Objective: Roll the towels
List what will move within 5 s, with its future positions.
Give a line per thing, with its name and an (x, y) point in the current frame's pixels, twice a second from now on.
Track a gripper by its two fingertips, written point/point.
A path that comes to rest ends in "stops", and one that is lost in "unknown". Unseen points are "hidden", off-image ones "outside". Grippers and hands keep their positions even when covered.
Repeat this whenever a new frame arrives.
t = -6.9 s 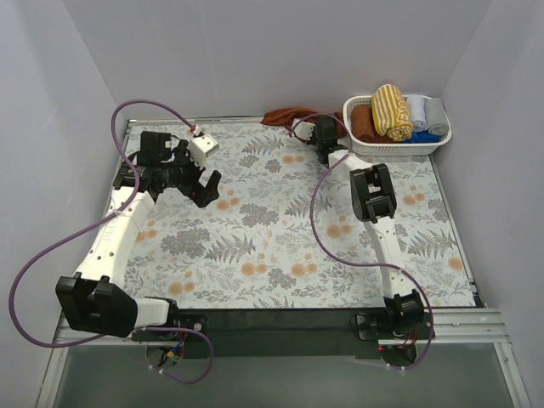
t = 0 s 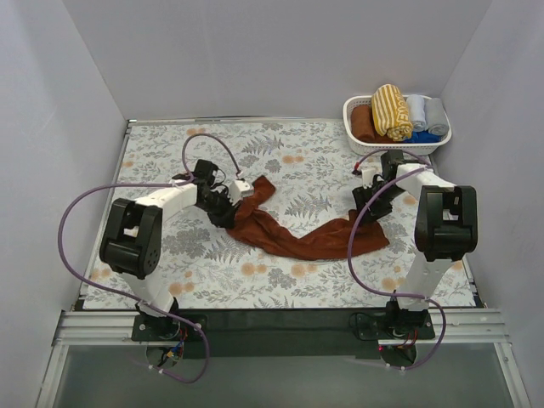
rust brown towel: (296, 231) (287, 245) (285, 247) (285, 246) (285, 246) (294, 235) (297, 233) (295, 230) (291, 210) stops
robot's left gripper: (234, 227)/(235, 229) (212, 228)/(215, 241) (211, 199)/(216, 209) (208, 196)/(215, 206) (208, 193)/(215, 204) (208, 192)/(216, 202) (209, 193)/(216, 201) (210, 214)/(213, 215) (192, 164)/(194, 164) (167, 155)/(168, 156) (155, 165)/(157, 165)
robot's right gripper: (359, 225)/(370, 222) (364, 232)/(374, 227) (371, 230)/(378, 226) (375, 258)/(383, 252) (381, 254)/(382, 253) (393, 185)/(395, 184) (398, 192)/(400, 191) (398, 192)/(400, 191) (406, 165)/(408, 164) (411, 166)/(413, 165) (415, 172)/(418, 170)

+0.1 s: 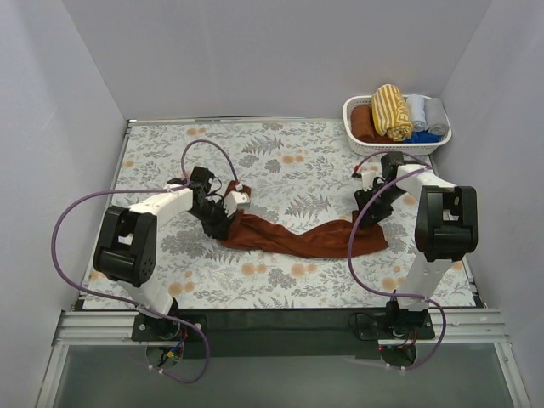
rust brown towel: (296, 237) (285, 247) (285, 247) (285, 246) (285, 246) (297, 232) (297, 234) (294, 229) (291, 211) (291, 212) (285, 209)
robot's left gripper: (226, 237)/(228, 241) (211, 208)/(215, 222) (210, 199)/(217, 209) (208, 194)/(215, 204) (208, 193)/(215, 203) (208, 190)/(216, 201) (208, 197)/(216, 205) (211, 210)/(213, 211) (182, 157)/(183, 157) (163, 159)/(166, 159) (154, 163)/(157, 163)
robot's right gripper: (361, 228)/(370, 225) (365, 221)/(376, 216) (373, 238)/(379, 233) (376, 261)/(383, 254) (382, 243)/(383, 242) (397, 184)/(399, 183) (398, 192)/(400, 191) (398, 192)/(400, 191) (410, 155)/(412, 154) (412, 171)/(415, 170) (408, 174)/(410, 173)

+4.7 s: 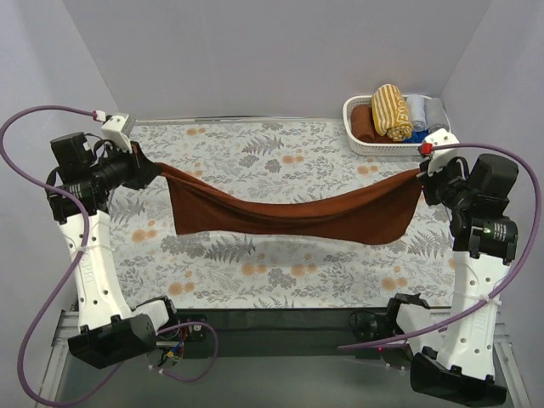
rust brown towel: (292, 212) (281, 207) (275, 203) stops
robot's left gripper: (159, 167)/(162, 167) (164, 165)/(166, 164) (163, 164)/(178, 161) (180, 206)/(185, 210) (185, 221)/(191, 225) (184, 228)/(185, 229) (181, 230)/(183, 232) (183, 225)/(185, 227) (184, 228)/(186, 229) (184, 227)/(187, 228) (186, 239)/(188, 240)
robot's right gripper: (418, 174)/(421, 173) (382, 180)/(384, 179) (370, 167)/(396, 158) (371, 215)/(388, 208) (363, 225)/(374, 222) (375, 220)/(384, 219) (382, 222)/(388, 220) (372, 232)/(376, 231) (373, 225)/(377, 224) (371, 222)/(375, 221) (374, 227)/(378, 226)

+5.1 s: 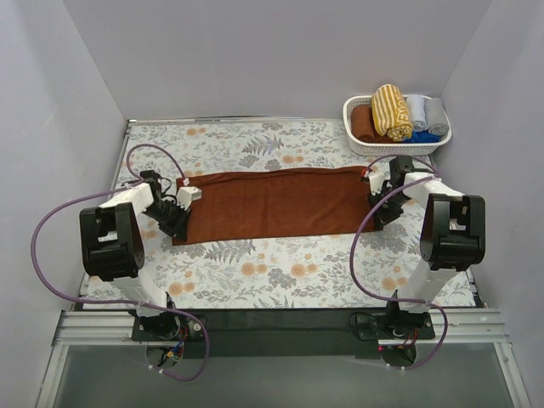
rust brown towel: (275, 205) (277, 212) (278, 227) (278, 230) stops
robot's left gripper: (185, 239)/(187, 240) (177, 248)/(179, 249) (176, 263)/(177, 264) (177, 203)/(182, 208) (183, 197)/(189, 201) stops
robot's right gripper: (376, 228)/(380, 227) (386, 237)/(389, 235) (383, 264)/(389, 258) (373, 212)/(382, 204) (368, 192)/(379, 187) (366, 202)/(368, 201) (374, 221)/(378, 216) (371, 217)/(376, 210) (369, 233)/(372, 231) (370, 231)/(375, 225) (368, 230)/(375, 225)

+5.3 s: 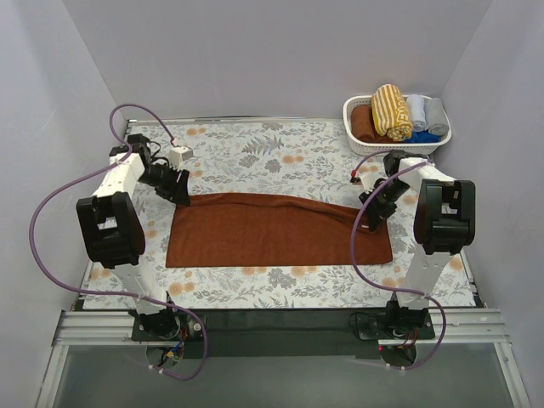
rust brown towel: (276, 232) (277, 231) (279, 230) (279, 230) (279, 230) (279, 230) (279, 230) (279, 230) (279, 230) (279, 227) (281, 221)
robot's left gripper: (183, 199)/(190, 203) (183, 196)/(190, 199) (178, 201)/(183, 204) (166, 177)/(166, 194) (176, 191)/(172, 204) (181, 202)/(177, 214) (180, 198)/(177, 207) (183, 198)/(180, 208) (183, 198)/(183, 201) (187, 181)/(186, 183) (187, 173)/(187, 175)
robot's right gripper: (370, 230)/(373, 228) (373, 215)/(374, 214) (379, 193)/(380, 192) (378, 194)/(379, 193) (377, 196)/(379, 195) (376, 198)/(378, 197) (377, 198)/(379, 197) (377, 201)/(379, 200) (377, 200)/(379, 200) (382, 192)/(383, 191) (380, 186)/(381, 185)

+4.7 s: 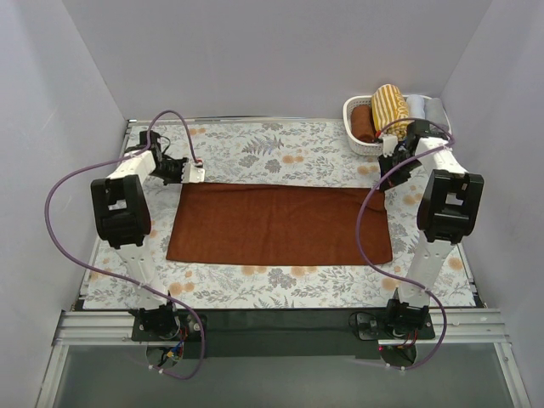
rust brown towel: (280, 225) (281, 218) stops
robot's left gripper: (188, 177)/(187, 179) (184, 172)/(185, 174) (180, 173)/(181, 175) (166, 165)/(179, 179) (168, 186)/(187, 200) (175, 215)/(181, 218) (178, 237)/(179, 238) (172, 244)/(174, 245) (171, 246)/(173, 247) (167, 198)/(173, 202) (165, 164)/(175, 168)
robot's right gripper: (380, 190)/(382, 190) (381, 176)/(383, 176) (376, 178)/(382, 177) (377, 173)/(399, 167) (379, 231)/(384, 230) (382, 247)/(386, 246) (382, 248)/(387, 246) (388, 248)/(393, 247) (387, 250)/(393, 246) (376, 203)/(389, 197) (372, 176)/(383, 173)

